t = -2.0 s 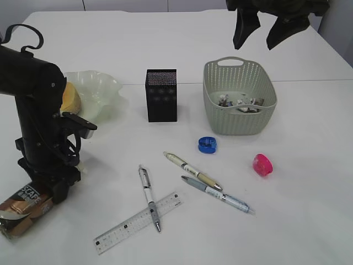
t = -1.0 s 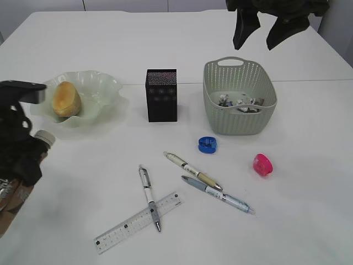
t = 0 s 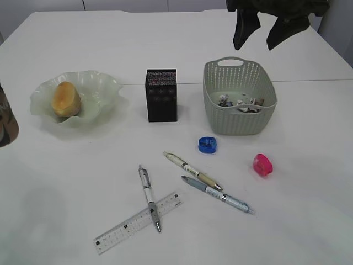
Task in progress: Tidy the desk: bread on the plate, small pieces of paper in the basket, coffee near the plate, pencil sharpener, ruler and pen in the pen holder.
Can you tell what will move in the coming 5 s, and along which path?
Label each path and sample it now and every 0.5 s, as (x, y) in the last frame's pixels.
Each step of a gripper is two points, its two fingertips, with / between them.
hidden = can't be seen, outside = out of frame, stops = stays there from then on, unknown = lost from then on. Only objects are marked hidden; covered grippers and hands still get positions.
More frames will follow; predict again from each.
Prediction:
brown coffee bottle: (2, 115) (31, 114) (45, 121) (48, 125) (49, 127) stops
robot's left gripper: outside (27, 97)/(42, 98) (44, 106)/(58, 107) (48, 113)/(62, 114) (44, 115)/(65, 116) (40, 104)/(63, 106) (27, 94)/(51, 98) outside/(11, 86) outside outside outside
robot's right gripper: (237, 44)/(266, 44) (243, 44)/(271, 42) (246, 44)/(274, 41) (247, 44)/(276, 41) (248, 44)/(276, 41) (248, 43)/(276, 41) (248, 44)/(277, 41) (248, 44)/(277, 40) (251, 91)/(279, 87) (263, 142)/(290, 136) (251, 160)/(273, 152)

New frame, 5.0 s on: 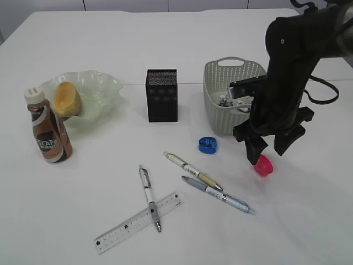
pink pencil sharpener: (263, 165) (263, 165) (263, 165) (263, 165) (263, 166) (256, 159) (222, 123) (188, 88) (166, 69) (162, 76) (162, 79)
robot's right gripper: (252, 160)/(274, 152) (253, 167)/(274, 158) (250, 166)/(271, 157) (250, 172)/(271, 162) (259, 171)/(266, 168) (252, 167)/(259, 165) (203, 128)/(210, 127) (168, 66)/(176, 65) (160, 65)/(166, 64) (159, 75)/(165, 74) (159, 75)/(165, 73)

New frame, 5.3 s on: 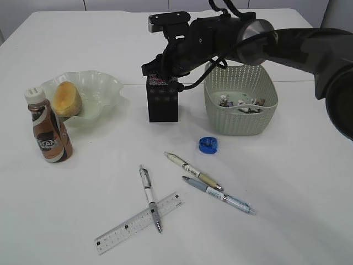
robot's right gripper: (159, 73)/(167, 71) (160, 72)/(170, 70) (157, 64)/(168, 62) (161, 62)/(183, 58) (187, 19)/(213, 13) (206, 32)/(233, 25) (221, 95)/(248, 88) (219, 120)/(244, 113) (211, 140)/(227, 126) (203, 138)/(217, 123) (200, 140)/(214, 125)

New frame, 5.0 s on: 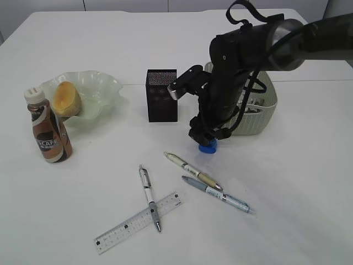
robot's right gripper: (201, 141)/(214, 126) (201, 146)/(213, 131) (200, 148)/(212, 132) (200, 137)/(213, 122) (201, 125)/(220, 115) (192, 128)/(215, 124) (193, 121)/(218, 116) (206, 148)/(232, 144) (194, 125)/(219, 126) (198, 135)/(223, 136) (192, 133)/(216, 133)

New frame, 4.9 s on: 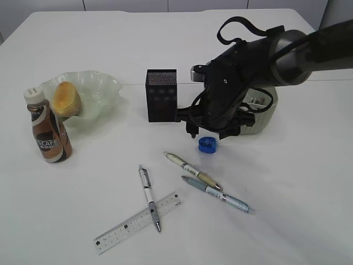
robot's right gripper: (193, 133)/(217, 134) (194, 139)/(217, 139) (195, 141)/(218, 141) (196, 143)/(218, 142) (195, 142)/(218, 141) (195, 142)/(217, 141) (195, 145)/(217, 144) (193, 143)/(215, 142) stops

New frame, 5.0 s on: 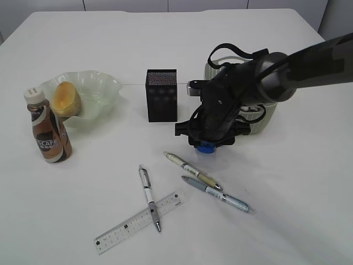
blue pencil sharpener: (206, 145) (206, 145) (207, 146) (211, 148) (215, 150) (218, 152) (211, 151) (205, 151) (201, 144) (197, 136) (193, 127)
robot's right gripper: (195, 143)/(213, 142) (195, 143)/(213, 142) (198, 144)/(214, 143) (200, 146)/(217, 145) (201, 143)/(218, 142) (208, 153)/(225, 152) (193, 148)/(211, 145) (193, 151)/(211, 146) (193, 153)/(210, 148) (188, 143)/(204, 138) (181, 123)/(198, 118)

